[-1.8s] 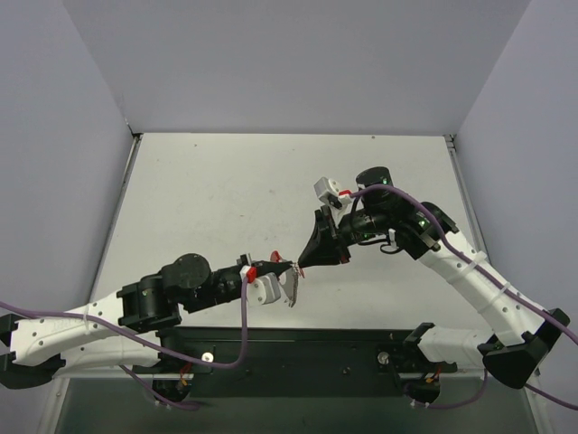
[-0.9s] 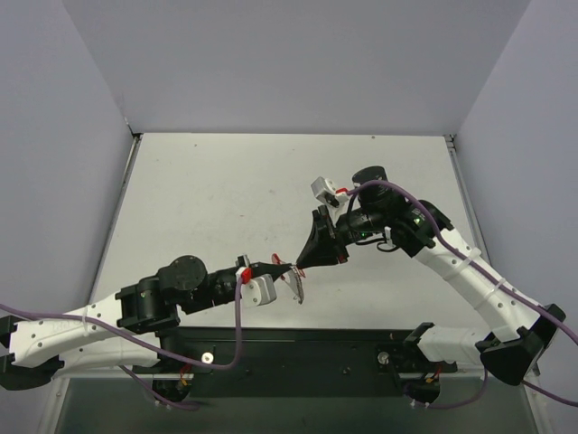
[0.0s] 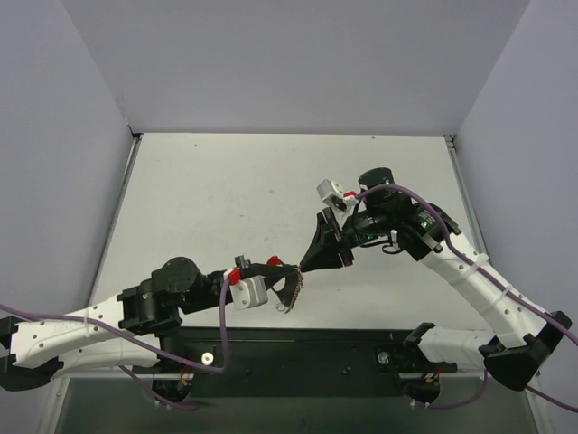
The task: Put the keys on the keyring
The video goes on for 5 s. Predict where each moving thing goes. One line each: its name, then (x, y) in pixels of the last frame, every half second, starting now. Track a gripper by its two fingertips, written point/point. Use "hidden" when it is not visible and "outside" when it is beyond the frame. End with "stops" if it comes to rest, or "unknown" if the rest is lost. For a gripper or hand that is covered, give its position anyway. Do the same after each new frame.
metal key holder with red handle and rings: (285, 283) (291, 280) (293, 283) (299, 284) (300, 283) (303, 284) (303, 289) stops
key with red tag: (301, 273) (304, 273) (308, 277) (314, 278) (316, 277) (314, 282) (315, 284) stops
robot's left gripper: (297, 268)/(297, 268) (297, 266)/(297, 266) (296, 269)/(296, 269) (309, 270)/(309, 270) (308, 267)/(308, 267) (293, 247)/(301, 272) (299, 239)/(307, 272) (302, 255)/(306, 279) (307, 266)/(308, 283) (303, 263)/(306, 284) (303, 257)/(307, 274)
robot's right gripper: (301, 267)/(301, 267) (310, 271)/(307, 257) (323, 280)/(318, 251) (311, 273)/(309, 262) (308, 267)/(308, 267) (306, 270)/(306, 270) (308, 273)/(308, 273) stops

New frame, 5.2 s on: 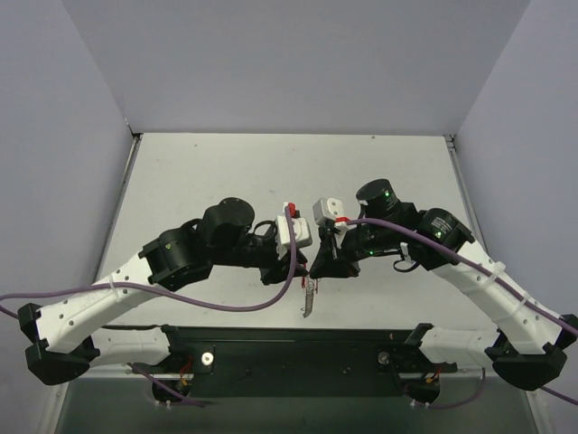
metal key holder with red handle and rings: (307, 288) (307, 285) (307, 284) (303, 284) (301, 297) (300, 321) (300, 321) (299, 322) (298, 323) (285, 310) (279, 306)
key with red tag: (317, 286) (317, 283) (314, 280) (307, 276) (308, 282) (326, 296) (326, 296) hidden hidden hidden hidden
robot's left gripper: (306, 261)/(309, 273) (310, 269)/(310, 269) (310, 268)/(310, 268) (305, 267)/(305, 267) (302, 262)/(302, 262) (301, 262)/(301, 262) (298, 261)/(309, 278) (310, 301)/(324, 318) (306, 304)/(325, 320) (301, 297)/(313, 307) (280, 279)/(300, 296)
robot's right gripper: (309, 275)/(309, 275) (310, 273)/(310, 273) (311, 271)/(311, 271) (313, 276)/(313, 253) (310, 271)/(310, 254) (307, 267)/(309, 251) (322, 252)/(337, 244) (330, 266)/(344, 264) (337, 259)/(353, 258) (337, 260)/(352, 259) (335, 263)/(350, 262)

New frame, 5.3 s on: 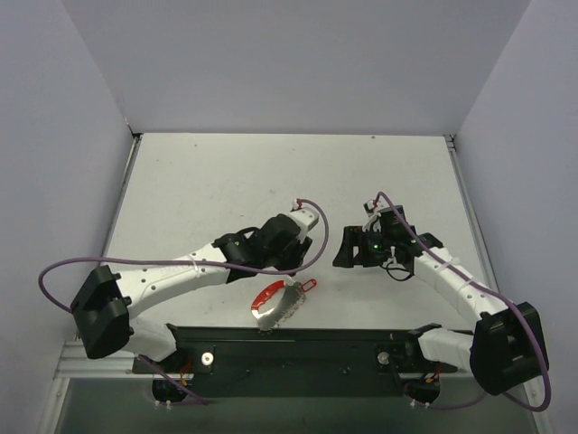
robot's left gripper: (290, 255)/(303, 264) (293, 276)/(305, 288) (288, 280)/(299, 298) (288, 281)/(294, 294) (293, 282)/(298, 295) (296, 286)/(299, 294) (299, 289)/(299, 290) (298, 285)/(298, 285) (295, 262)/(308, 284) (297, 274)/(305, 285) (299, 280)/(300, 281)

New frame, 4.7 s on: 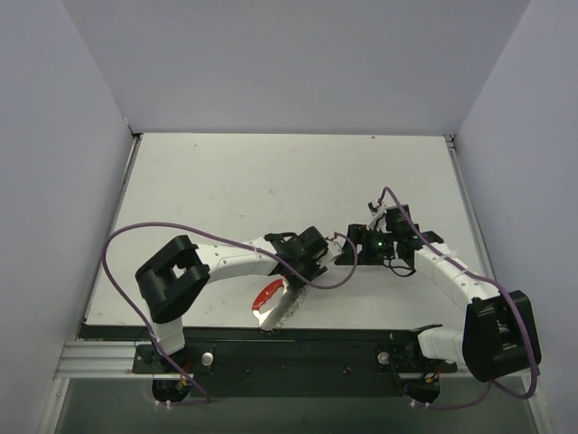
metal key holder with red handle and rings: (277, 304) (277, 302) (279, 294) (288, 280) (298, 264) (303, 270) (301, 278) (297, 281) (299, 277) (306, 269) (312, 261)
key with red tag: hidden hidden hidden (292, 269) (298, 263) (300, 265) (302, 269) (308, 270) (311, 269) (313, 266) (316, 264)
robot's left gripper: (297, 276)/(303, 286) (300, 279)/(300, 279) (295, 267)/(295, 267) (291, 261)/(291, 261) (298, 255)/(298, 255) (302, 252)/(302, 252) (304, 254)/(304, 254) (306, 253)/(306, 253) (308, 252)/(308, 252) stops
robot's right gripper: (336, 262)/(350, 262) (336, 262)/(350, 262) (335, 261)/(349, 260) (327, 250)/(339, 243) (307, 261)/(314, 250) (305, 264)/(309, 256) (305, 260)/(305, 259) (304, 261)/(304, 261) (303, 264)/(303, 263) (302, 264)/(302, 263) (307, 274)/(314, 252)

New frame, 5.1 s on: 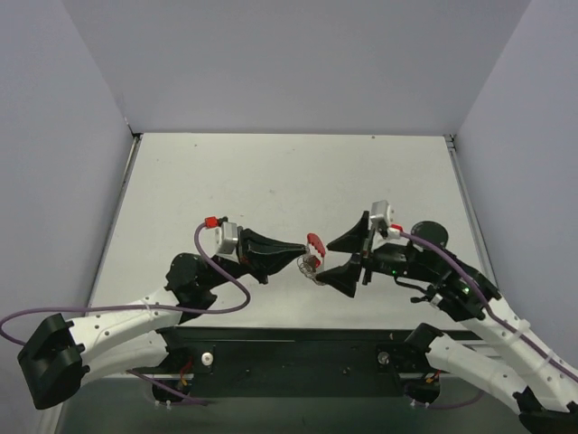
metal key holder with red handle and rings: (313, 259) (300, 273) (310, 270) (307, 269) (307, 269) (306, 269) (306, 275) (306, 282) (308, 286) (312, 287) (305, 294)
key with red tag: (316, 263) (305, 265) (313, 269) (312, 268) (310, 267) (307, 266) (309, 271) (311, 276) (314, 282) (316, 288) (313, 288)
robot's left gripper: (305, 248)/(305, 248) (302, 253)/(302, 253) (304, 257)/(304, 257) (302, 256)/(302, 256) (301, 255)/(301, 255) (301, 255)/(301, 255) (299, 256)/(299, 256) (280, 223)/(287, 256) (302, 248)/(307, 270) (299, 264)/(302, 284) (305, 263)/(307, 278)
robot's right gripper: (316, 275)/(324, 249) (314, 262)/(319, 246) (306, 253)/(307, 250) (304, 256)/(305, 252) (305, 259)/(306, 253) (302, 258)/(302, 255) (303, 258)/(303, 258) (308, 267)/(308, 267) (308, 274)/(308, 274) stops

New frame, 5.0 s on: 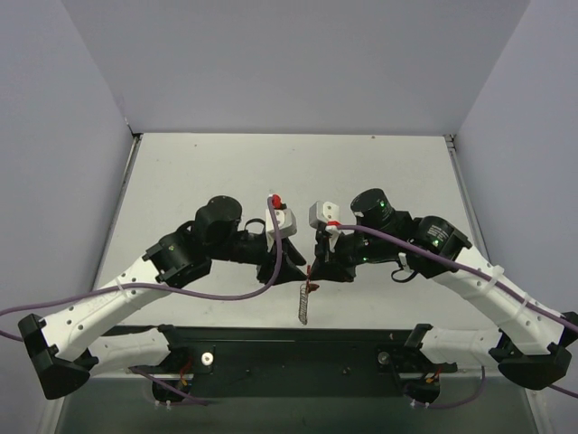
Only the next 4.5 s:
metal key holder with red handle and rings: (305, 294) (308, 291) (308, 290) (306, 290) (307, 283) (308, 275) (297, 276) (291, 274) (292, 265) (304, 265)
key with red tag: (312, 288) (313, 289) (314, 289) (313, 286) (311, 278) (310, 266) (314, 271) (315, 271) (316, 269) (317, 266)
robot's left gripper: (305, 263)/(307, 278) (310, 266)/(311, 278) (308, 265)/(310, 282) (309, 276)/(309, 276) (302, 269)/(302, 269) (306, 260)/(306, 260) (305, 260)/(305, 260) (309, 258)/(309, 258) (314, 253)/(314, 253) (315, 251)/(315, 251)
robot's right gripper: (309, 276)/(309, 276) (311, 279)/(311, 279) (311, 277)/(311, 277) (310, 273)/(310, 273) (322, 267)/(327, 242) (309, 267)/(310, 252) (307, 262)/(307, 262) (307, 263)/(307, 262) (309, 260)/(309, 260) (312, 265)/(312, 246)

